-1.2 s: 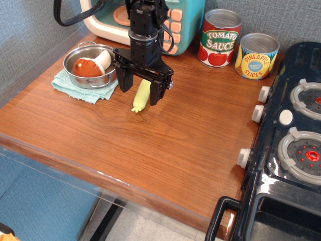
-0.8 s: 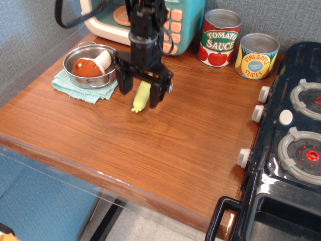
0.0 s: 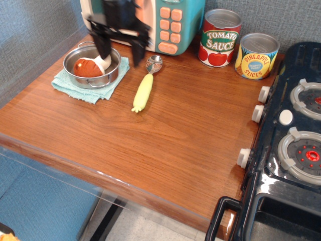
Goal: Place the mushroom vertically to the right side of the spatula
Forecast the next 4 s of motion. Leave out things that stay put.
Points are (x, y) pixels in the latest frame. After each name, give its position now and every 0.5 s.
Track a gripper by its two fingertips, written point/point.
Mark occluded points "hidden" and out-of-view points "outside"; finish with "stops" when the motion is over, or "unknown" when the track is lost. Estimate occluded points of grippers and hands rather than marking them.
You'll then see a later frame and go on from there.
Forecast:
brown and white toy mushroom: (92, 66) (92, 66) (93, 68) (100, 67) (138, 61) (188, 79) (197, 90) (197, 97) (198, 101)
black robot gripper: (104, 58)/(137, 66) (74, 52)/(104, 58) (76, 70)/(106, 77) (88, 69)/(108, 75) (123, 60)/(142, 66) (173, 76)/(192, 83) (180, 84)/(206, 95) (175, 76)/(205, 89) (171, 67)/(204, 80)

